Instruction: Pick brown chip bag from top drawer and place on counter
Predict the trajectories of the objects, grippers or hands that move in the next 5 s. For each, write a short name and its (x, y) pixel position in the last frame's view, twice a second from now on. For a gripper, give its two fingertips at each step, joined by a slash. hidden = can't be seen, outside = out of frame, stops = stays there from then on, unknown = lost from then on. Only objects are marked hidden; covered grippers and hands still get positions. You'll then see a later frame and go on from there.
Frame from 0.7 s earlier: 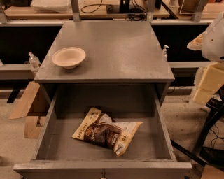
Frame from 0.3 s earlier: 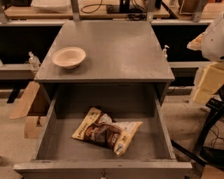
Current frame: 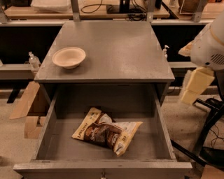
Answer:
brown chip bag: (106, 131) (106, 131) (106, 131) (106, 131) (105, 131) (104, 130) (103, 130) (101, 128) (100, 128) (103, 124) (112, 112)
robot gripper: (185, 106)/(181, 103) (161, 121)/(158, 117) (153, 126)/(151, 122) (138, 134)/(136, 129) (128, 139)/(127, 133) (122, 143)/(121, 135) (115, 147)/(115, 138) (112, 145)/(113, 139) (111, 144)/(113, 140) (115, 137)/(116, 134) (126, 120)/(126, 115)

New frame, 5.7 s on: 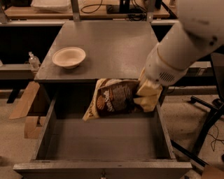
brown chip bag: (123, 97) (128, 63) (133, 28) (133, 20) (127, 16) (112, 10) (104, 9) (106, 16) (106, 18) (104, 24) (100, 36)
robot gripper: (140, 96)/(140, 91) (143, 62)/(142, 56) (146, 27)/(145, 22) (145, 18)/(144, 13) (138, 13)/(137, 9) (120, 7)/(119, 4) (109, 7)/(108, 3) (109, 14)/(110, 11) (108, 17)/(110, 14) (105, 19)/(110, 16) (98, 24)/(113, 20)

